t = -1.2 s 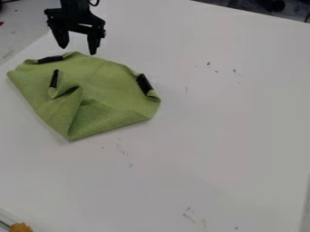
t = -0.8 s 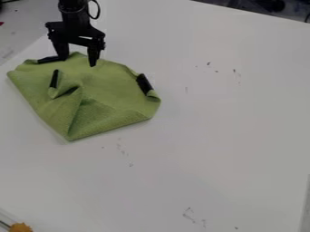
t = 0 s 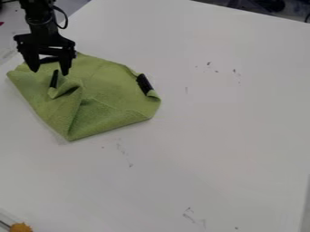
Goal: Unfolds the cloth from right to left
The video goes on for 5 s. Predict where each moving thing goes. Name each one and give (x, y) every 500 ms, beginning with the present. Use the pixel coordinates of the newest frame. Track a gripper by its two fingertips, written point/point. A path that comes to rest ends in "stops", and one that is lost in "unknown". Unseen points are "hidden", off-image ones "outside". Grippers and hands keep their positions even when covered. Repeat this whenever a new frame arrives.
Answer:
green cloth: (84, 93) (84, 93) (84, 93) (84, 93) (84, 93) (84, 93) (81, 94) (77, 95) (71, 98) (63, 103) (60, 105)
black robot gripper: (35, 72)/(65, 76) (40, 74)/(58, 75) (41, 72)/(64, 74) (39, 70)/(67, 74) (42, 73)/(64, 75) (49, 77)/(57, 78) (46, 78)/(51, 79) outside outside outside outside

